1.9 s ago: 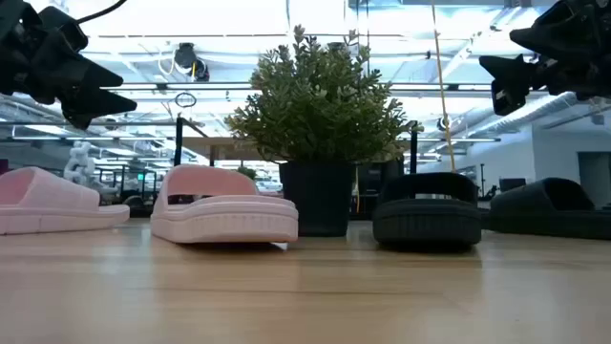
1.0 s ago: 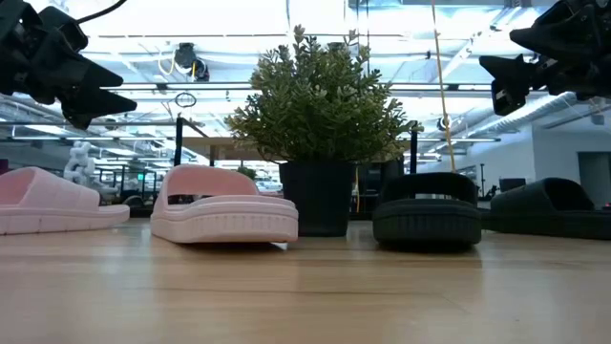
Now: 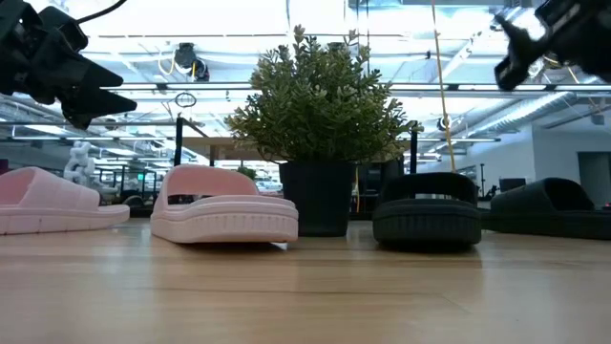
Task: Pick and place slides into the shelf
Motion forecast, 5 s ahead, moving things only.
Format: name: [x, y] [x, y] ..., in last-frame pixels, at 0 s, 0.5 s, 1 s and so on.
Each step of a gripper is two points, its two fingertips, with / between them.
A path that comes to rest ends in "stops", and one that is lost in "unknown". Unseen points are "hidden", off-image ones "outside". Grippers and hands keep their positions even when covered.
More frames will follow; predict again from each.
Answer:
robot's left gripper: [135, 107]/[122, 86] [136, 106]/[122, 84] [141, 18]/outside outside outside outside outside [37, 83]/[6, 69] [22, 123]/outside [45, 154]/[5, 166] [54, 165]/[17, 182]
robot's right gripper: outside/[493, 8] outside outside outside outside outside outside outside outside stops

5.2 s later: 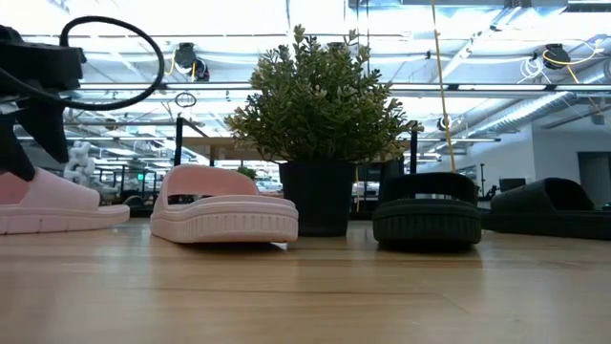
pink slide sandal: [52, 204] [72, 146] [92, 88] [112, 31] [222, 23] [241, 73] [242, 87] [237, 97] [227, 113] [221, 122] [218, 123]
robot's left gripper: [67, 162]/[37, 180] [66, 179]/[36, 198] [28, 184]/[27, 184] [119, 7]/[119, 7] outside [248, 80]/[248, 80] [245, 83]/[245, 83] [247, 89]/[247, 89] [235, 106]/[235, 106] [233, 116]/[233, 116] [230, 128]/[230, 128]

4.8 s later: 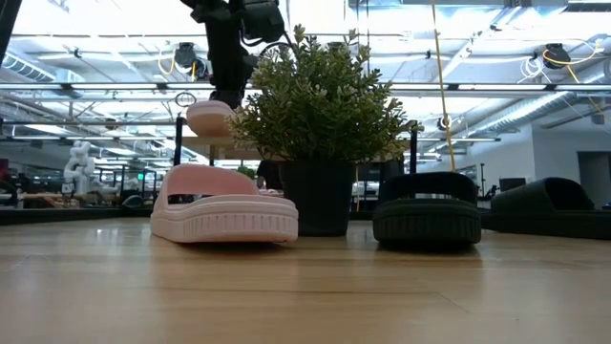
robot's left gripper: [234, 119]/[234, 119] [231, 129]/[231, 132] [238, 125]/[237, 133] [237, 118]/[236, 131] [236, 104]/[234, 119] [219, 37]/[219, 43] outside [162, 41]/[159, 0] [154, 83]/[164, 72] [159, 134]/[182, 143] [158, 152]/[184, 163]

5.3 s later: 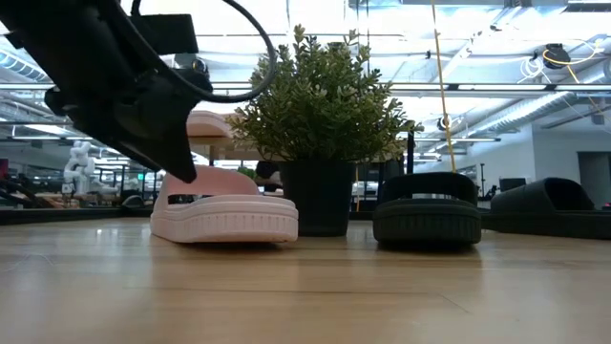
pink slide sandal: [223, 205] [212, 206] [169, 209] [118, 181] [85, 98] hidden hidden [283, 17] [288, 69] [281, 87] [278, 98]
robot's left gripper: [161, 166]/[191, 177] [152, 190]/[183, 202] [166, 201]/[168, 201] [141, 163]/[141, 163] [66, 90]/[66, 90] outside outside [273, 24]/[273, 24] [274, 63]/[274, 63] [270, 88]/[270, 88] [265, 104]/[265, 104]

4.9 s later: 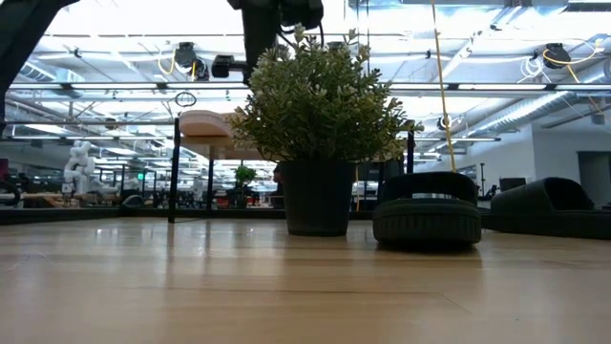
pink slide sandal: [279, 97] [277, 102] [274, 107] [272, 113] [270, 116] [268, 119] [264, 122] stops
robot's left gripper: [265, 105]/[265, 105] [262, 112]/[262, 112] [257, 123]/[257, 123] [255, 123]/[255, 123] [256, 127]/[256, 127] [252, 130]/[252, 130] [248, 131]/[248, 131] stops

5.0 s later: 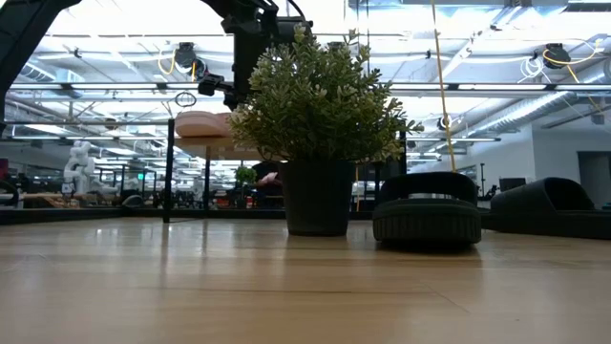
robot's left gripper: [244, 128]/[252, 130] [245, 123]/[253, 124] [246, 117]/[254, 119] [251, 116]/[259, 117] [253, 116]/[261, 118] [251, 117]/[259, 119] [253, 82]/[261, 82] outside outside outside outside

